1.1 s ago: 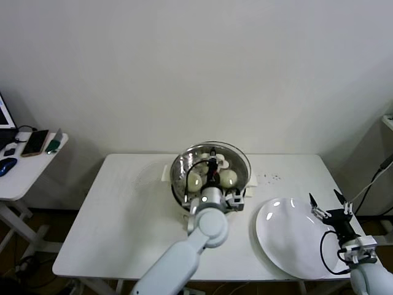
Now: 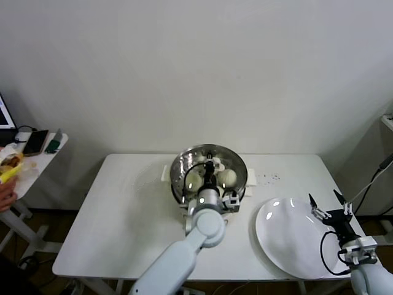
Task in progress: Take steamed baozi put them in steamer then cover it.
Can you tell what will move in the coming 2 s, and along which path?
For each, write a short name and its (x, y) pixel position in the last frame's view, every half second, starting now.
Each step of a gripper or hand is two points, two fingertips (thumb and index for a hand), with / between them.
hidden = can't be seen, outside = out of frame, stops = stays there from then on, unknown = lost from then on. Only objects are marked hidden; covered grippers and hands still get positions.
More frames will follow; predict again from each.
food in yellow and white wrapper: (12, 164) (17, 169) (17, 171) stops
hand on the right: (17, 176)/(15, 186) (15, 183)/(22, 189) (9, 189)/(28, 192) outside outside
robot's left gripper: (209, 151)/(209, 152) (208, 149)/(209, 157) (198, 145)/(202, 164) (159, 155)/(174, 172) (127, 173)/(152, 181)
robot's right gripper: (335, 191)/(310, 194) (336, 193)/(311, 196) (336, 193)/(311, 196) (333, 192)/(308, 195) (326, 194)/(301, 198)

